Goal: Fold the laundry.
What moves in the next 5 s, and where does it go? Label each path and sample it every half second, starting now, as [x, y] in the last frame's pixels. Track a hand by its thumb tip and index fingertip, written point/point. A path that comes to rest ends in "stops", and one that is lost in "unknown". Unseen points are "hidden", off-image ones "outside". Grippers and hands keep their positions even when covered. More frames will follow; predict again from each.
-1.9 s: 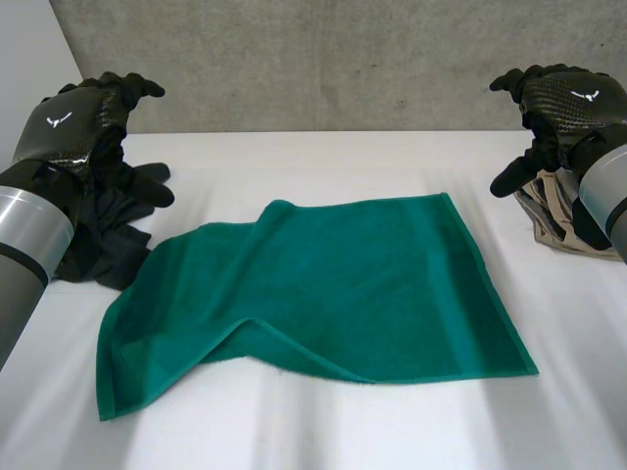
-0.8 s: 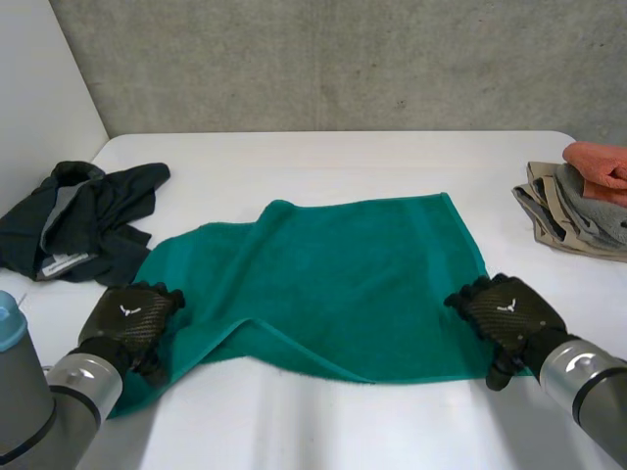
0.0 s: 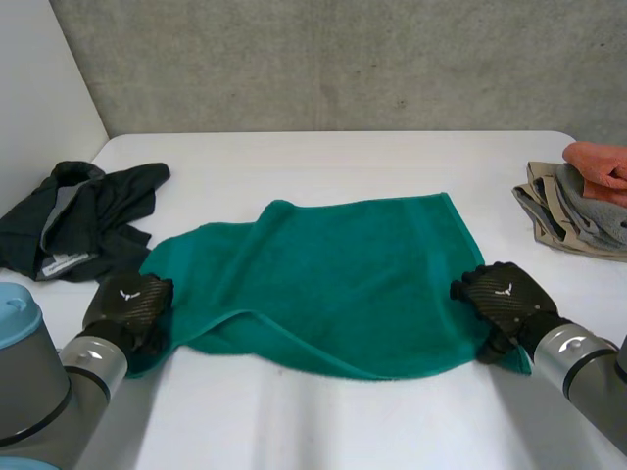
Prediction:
green towel: [318, 292] [336, 253] [339, 215] [350, 142] [349, 290] [348, 310] [348, 295] [362, 297] [397, 304] [359, 307] [323, 311]
left robot hand: [157, 348]/[169, 297] [151, 271]/[165, 228] [157, 182]/[171, 149] [157, 142]/[172, 110] [161, 353]/[194, 309] [182, 325]/[216, 264] [194, 282]/[225, 205] [185, 301]/[217, 216] [176, 283]/[208, 191] [221, 287]/[254, 194] [251, 286]/[283, 191]
right robot hand: [485, 356]/[455, 293] [569, 257]/[538, 207] [580, 173]/[558, 135] [567, 140]/[550, 103] [591, 334]/[560, 295] [542, 307]/[510, 250] [514, 284]/[486, 218] [561, 312]/[537, 258] [625, 252]/[607, 215] [525, 302]/[500, 259] [422, 337]/[392, 281]

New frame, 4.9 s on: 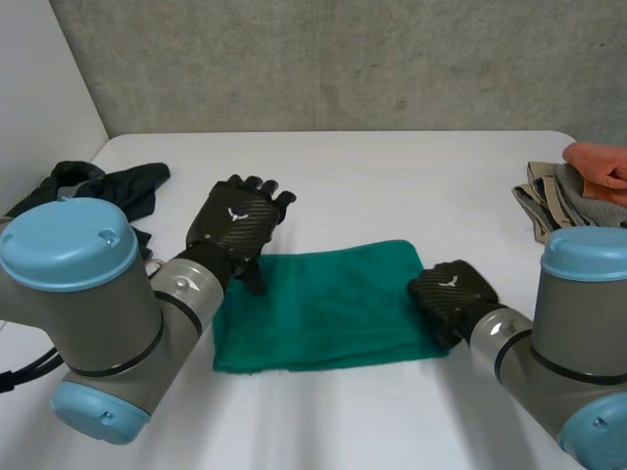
green towel: [328, 309] [302, 317] [293, 320] [293, 319] [293, 319] [383, 268] [496, 203] [609, 139] [603, 156] stops
left robot hand: [258, 291]/[291, 197] [225, 266]/[252, 168] [252, 311]/[266, 221] [258, 320]/[276, 233] [305, 270]/[369, 167] [322, 243]/[397, 133] [327, 223]/[401, 107] [331, 203]/[406, 80] [343, 212]/[422, 88] [210, 62]/[259, 18] [87, 189]/[106, 137]
right robot hand: [443, 342]/[414, 294] [339, 317]/[301, 232] [325, 325]/[293, 238] [355, 321]/[325, 239] [326, 371]/[287, 289] outside outside outside outside outside [473, 285]/[431, 197]

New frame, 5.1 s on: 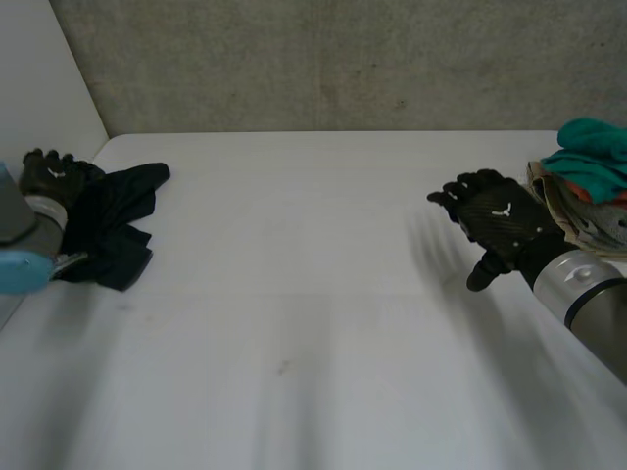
dark shorts: [83, 224] [140, 184] [275, 281] [276, 279] [295, 273] [362, 285] [360, 273] [368, 205] [376, 138] [379, 106] [362, 222]
left robot hand: [65, 230]/[78, 171] [157, 132]/[174, 90] [351, 264]/[386, 183] [177, 222]/[199, 154] [194, 264]/[217, 227] [257, 316]/[282, 268] [233, 318]/[258, 269] outside outside outside outside
right robot hand: [473, 285]/[431, 197] [476, 296]/[434, 208] [497, 285]/[469, 195] [410, 327]/[384, 245] [410, 273]/[388, 225] [476, 236]/[451, 170] [444, 220]/[423, 145] outside outside outside outside

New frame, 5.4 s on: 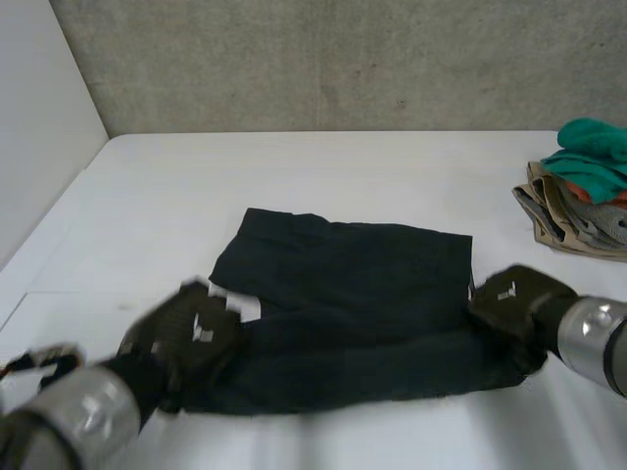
green towel: [602, 160] [602, 160] [602, 160] [602, 160] [602, 160] [602, 160] [602, 160] [602, 160] [602, 160] [602, 160] [592, 174]
dark shorts: [348, 315] [349, 293] [350, 272] [349, 265] [347, 261] [344, 272] [340, 283] [336, 278] [333, 270] [450, 121] [570, 98]
left robot hand: [214, 372]/[239, 328] [228, 310]/[258, 244] [242, 247]/[276, 161] [237, 246]/[267, 156] [228, 259]/[251, 171] [291, 217]/[315, 114] [301, 298]/[316, 223] [320, 287]/[354, 206] [346, 244]/[408, 145] [357, 169]/[421, 49] [355, 157]/[422, 25]
right robot hand: [505, 352]/[471, 309] [488, 340]/[458, 283] [471, 327]/[445, 256] [401, 322]/[372, 262] [317, 319]/[284, 275] [381, 252]/[357, 163] [391, 290]/[375, 216] [376, 303]/[359, 243] [359, 302]/[340, 250] [494, 149]/[465, 107] [597, 125]/[564, 101]

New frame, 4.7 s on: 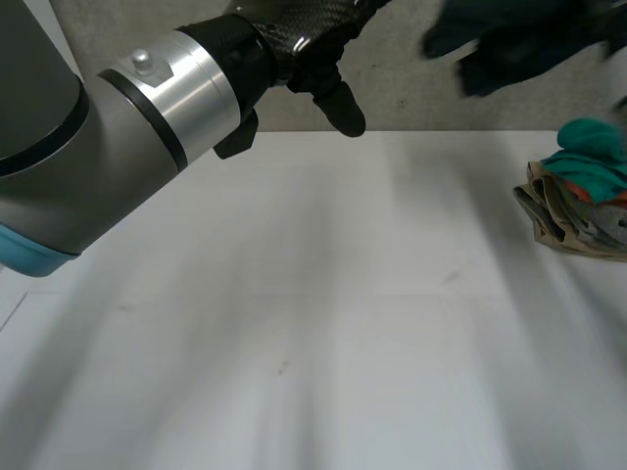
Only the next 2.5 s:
green towel: [602, 160] [586, 183] [588, 181] hidden hidden hidden
dark shorts: [529, 24] [598, 147] [602, 142] stops
left robot hand: [357, 130]/[416, 0] [354, 175]/[426, 42] [362, 170]/[438, 29] [245, 205]/[296, 95] [129, 240]/[154, 161] [60, 261]/[69, 201]
right robot hand: [588, 47]/[554, 10] [602, 176]/[570, 163] outside outside outside [491, 208]/[468, 102]

